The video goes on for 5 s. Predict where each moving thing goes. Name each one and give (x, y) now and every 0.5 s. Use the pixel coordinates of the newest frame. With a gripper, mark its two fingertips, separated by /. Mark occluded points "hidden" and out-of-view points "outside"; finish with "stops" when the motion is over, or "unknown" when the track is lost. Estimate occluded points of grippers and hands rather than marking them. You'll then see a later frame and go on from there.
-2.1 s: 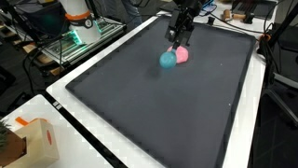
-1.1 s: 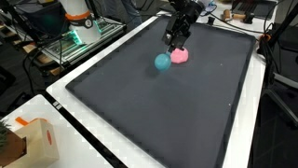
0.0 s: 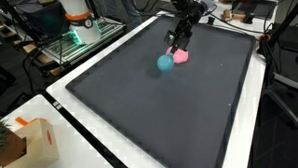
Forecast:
teal plastic scoop: (166, 62) (166, 60) (168, 53) (171, 43) (174, 34) (177, 27) (179, 20) (182, 17) (180, 19) (174, 24) (173, 32)
gripper: (170, 46)/(174, 50) (170, 44)/(175, 47) (171, 39)/(176, 40) (173, 31)/(177, 30) (176, 19)/(181, 15) (179, 10)/(182, 5) (180, 4)/outside (181, 4)/outside (181, 12)/(182, 2) (170, 21)/(168, 9) (171, 30)/(170, 17)

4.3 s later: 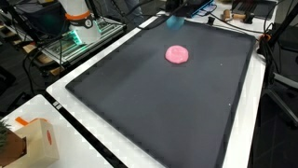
teal plastic scoop: (175, 21) (174, 28) (174, 38) (174, 45) (173, 49) (173, 51) stops
gripper: (175, 17)/(175, 5) (169, 26)/(167, 14) (173, 35)/(172, 23) (177, 45)/(176, 34) (173, 50)/(173, 39) (172, 54)/(172, 43) (172, 56)/(173, 46) (170, 58)/(172, 48) (169, 59)/(173, 49) stops

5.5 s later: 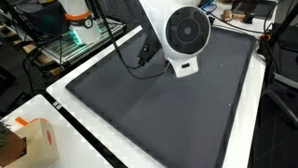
teal plastic scoop: (175, 53) (176, 51) (177, 48) (181, 40) (182, 32) (184, 30) (184, 29) (183, 29) (182, 31) (178, 32) (170, 38)
gripper: (171, 58)/(176, 49) (172, 56)/(177, 46) (175, 50)/(180, 40) (179, 37)/(183, 27) (182, 24)/(186, 16) (185, 19)/(189, 13) (186, 17)/(188, 12) (185, 16)/(188, 12) (184, 16)/(187, 15) (181, 14)/(186, 18) (174, 22)/(180, 27)

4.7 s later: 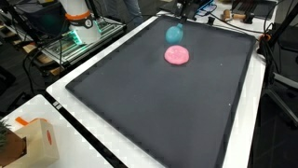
teal plastic scoop: (175, 34) (168, 40) (165, 45) (166, 46) (166, 47) (167, 49) (175, 48) (183, 47) (184, 45) (184, 42) (187, 39)
gripper: (178, 16)/(183, 21) (173, 24)/(179, 29) (171, 30)/(177, 36) (170, 33)/(176, 40) (170, 34)/(176, 42) (173, 33)/(178, 40) (180, 32)/(183, 38) (188, 31)/(190, 35) (188, 33)/(190, 31) (186, 33)/(189, 28) (187, 30)/(189, 23)

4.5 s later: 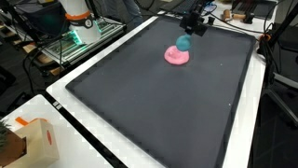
teal plastic scoop: (184, 42) (187, 40) (190, 37) (192, 34) (192, 34) (191, 33) (191, 34) (188, 37) (184, 37) (183, 32) (184, 24)
gripper: (187, 33)/(189, 29) (186, 30)/(189, 23) (189, 34)/(191, 24) (189, 33)/(190, 23) (188, 33)/(189, 23) (186, 35)/(187, 25) (185, 36)/(186, 26) (183, 38)/(185, 28) (180, 36)/(183, 26) (181, 26)/(185, 18) (181, 14)/(186, 7)

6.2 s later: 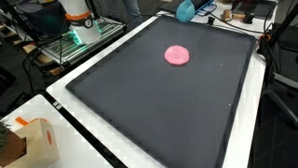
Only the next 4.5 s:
teal plastic scoop: (186, 10) (186, 10) (187, 10) (185, 11) (181, 16) (180, 26) (179, 38) (179, 44) (178, 47) (177, 50)
gripper: outside outside outside (183, 6)/outside (175, 13)/(177, 1) (178, 30)/(180, 19) (177, 41)/(180, 31) (176, 46)/(179, 36) (175, 49)/(178, 39) (174, 51)/(177, 41)

